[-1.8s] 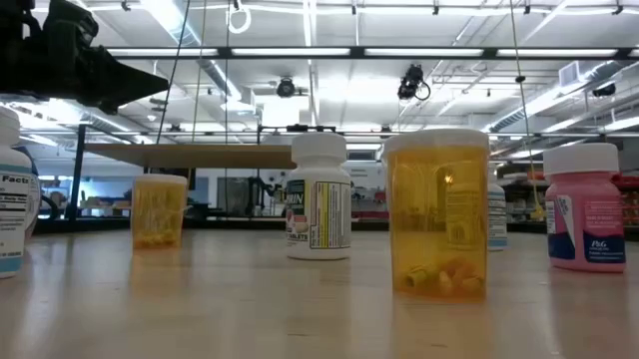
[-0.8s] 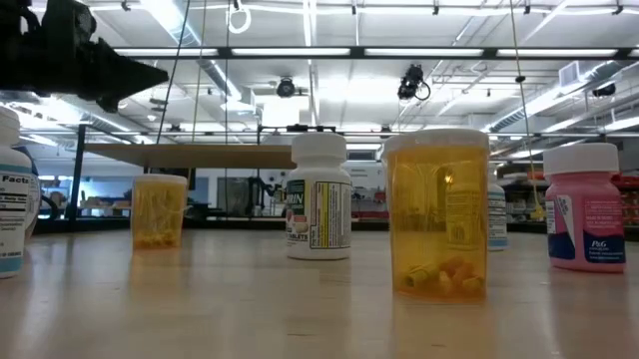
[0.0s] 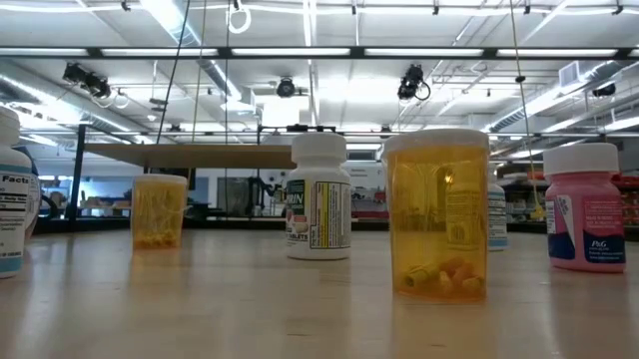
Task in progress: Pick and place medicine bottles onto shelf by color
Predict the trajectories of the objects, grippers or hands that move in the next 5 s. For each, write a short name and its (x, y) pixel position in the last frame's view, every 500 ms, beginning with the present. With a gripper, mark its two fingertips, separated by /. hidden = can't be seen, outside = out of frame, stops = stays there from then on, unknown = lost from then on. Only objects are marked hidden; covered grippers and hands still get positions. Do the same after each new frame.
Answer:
robot's right gripper: outside outside outside outside (435, 36)/(445, 67) (458, 92)/(464, 121) (468, 142)/(472, 149) (468, 164)/(472, 167) (469, 180)/(477, 181) (467, 171)/(475, 175) (460, 149)/(477, 157)

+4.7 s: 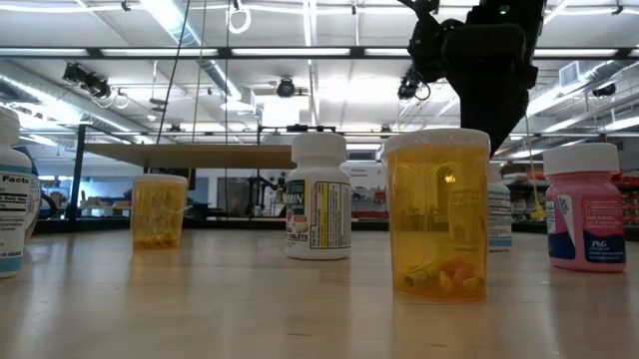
white bottle with blue label: (486, 206) (492, 206) (493, 206) (495, 206) (497, 205) (394, 115) (323, 89) (308, 101) (293, 92) (294, 69) (296, 56)
robot's left gripper: outside outside outside outside outside outside outside outside (237, 7)/outside (267, 45)/(277, 34) (285, 66)/(295, 57)
robot's right gripper: (471, 167)/(481, 173) (470, 154)/(483, 158) (483, 182)/(494, 184) (473, 182)/(484, 185) (484, 179)/(489, 183) (375, 69)/(387, 83) (319, 67)/(329, 75) (304, 81)/(316, 87) (292, 69)/(302, 78) (295, 35)/(303, 51) (295, 25)/(304, 43)

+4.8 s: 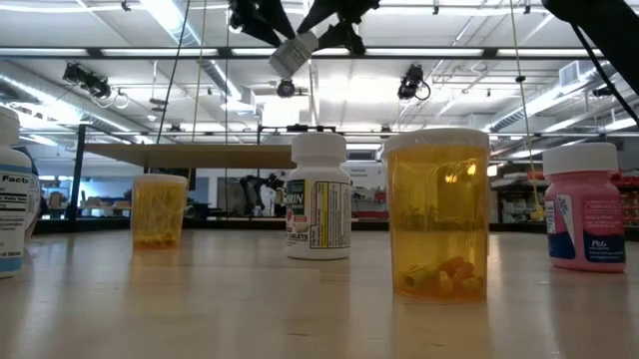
white bottle with blue label: (295, 55) (297, 58) (299, 61) (299, 65) (297, 76) (307, 87) (294, 116) (294, 130) (299, 136) stops
robot's left gripper: (282, 48)/(294, 39) (294, 66)/(305, 57) (297, 61)/(306, 54) (298, 61)/(305, 56) (297, 77)/(305, 70) (300, 91)/(309, 83) (285, 115)/(296, 109) (293, 128)/(305, 122) (295, 143)/(308, 138) (292, 135)/(309, 130) (282, 121)/(300, 118)
robot's right gripper: (298, 28)/(306, 45) (296, 27)/(305, 45) (303, 37)/(312, 53) (303, 36)/(313, 53) (321, 39)/(333, 53) (350, 34)/(363, 45) (354, 35)/(367, 46) stops

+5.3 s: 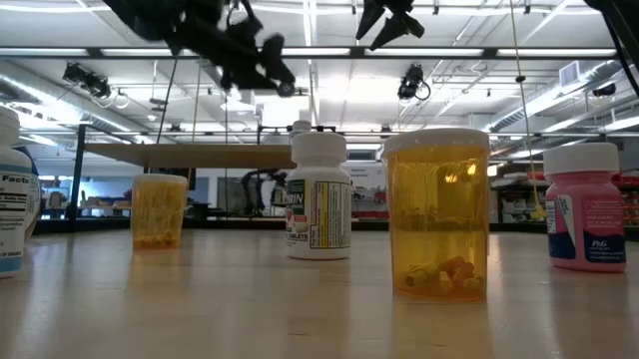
amber pill bottle: (158, 211) (158, 211) (158, 211) (158, 211) (158, 211) (158, 211) (158, 211) (158, 211) (162, 197) (167, 178) (172, 160)
robot's left gripper: (278, 86)/(295, 79) (250, 56)/(257, 37) (213, 73)/(210, 45) (203, 105)/(202, 81) (192, 105)/(181, 81) (179, 134)/(165, 112) (178, 158)/(158, 145) (179, 188)/(160, 183) (172, 189)/(151, 182) (169, 188)/(154, 181) (185, 142)/(175, 131)
robot's right gripper: (357, 37)/(370, 48) (380, 35)/(388, 46) (385, 18)/(390, 30) (406, 70)/(404, 80) (493, 119)/(486, 132) (508, 82)/(486, 105) (498, 86)/(482, 108) (495, 84)/(481, 108) stops

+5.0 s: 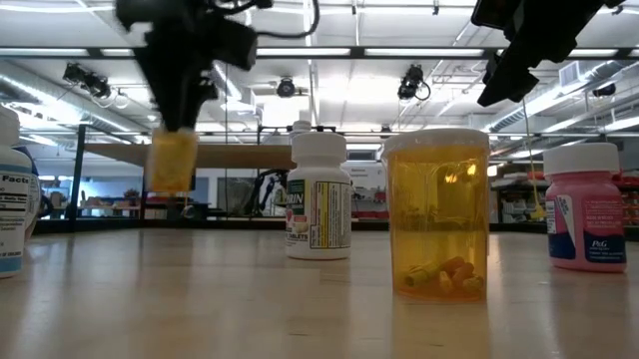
amber pill bottle: (172, 160) (205, 137) (239, 115) (254, 114) (255, 126) (250, 133) (253, 133) (255, 135) (255, 137) stops
robot's left gripper: (185, 142)/(175, 131) (240, 93)/(240, 85) (238, 103)/(241, 100) (252, 104)/(255, 101) (254, 116)/(259, 113) (248, 125)/(253, 122) (251, 125)/(258, 121) (253, 128)/(260, 124) (253, 129)/(260, 125) (248, 129)/(257, 124) (246, 101)/(259, 95)
robot's right gripper: (494, 84)/(480, 107) (485, 87)/(476, 109) (457, 83)/(456, 103) (437, 83)/(441, 100) stops

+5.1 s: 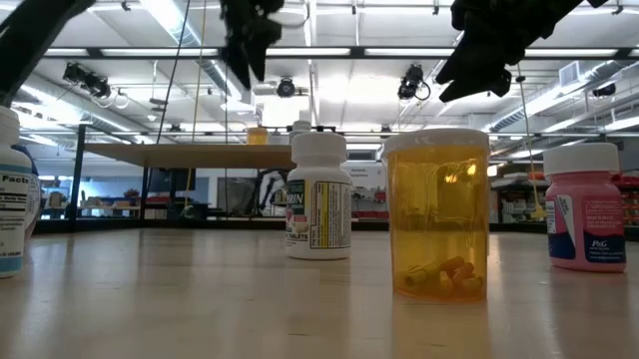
white bottle with blue label: (0, 193) (0, 193) (0, 193) (0, 193) (0, 193) (0, 193) (27, 170) (60, 140) (94, 111) (165, 101) (208, 96)
robot's left gripper: (249, 89)/(262, 81) (266, 5)/outside (164, 13)/outside (43, 49)/outside outside outside outside outside (111, 99)/(119, 78) (174, 81)/(185, 72) (210, 108)/(218, 104)
robot's right gripper: (437, 84)/(440, 102) (452, 80)/(451, 100) (472, 80)/(466, 101) (480, 72)/(475, 97) (475, 73)/(473, 99) (473, 71)/(473, 98) (472, 70)/(473, 97) (472, 71)/(472, 97) (473, 71)/(471, 97) (471, 73)/(469, 97) (460, 76)/(465, 100)

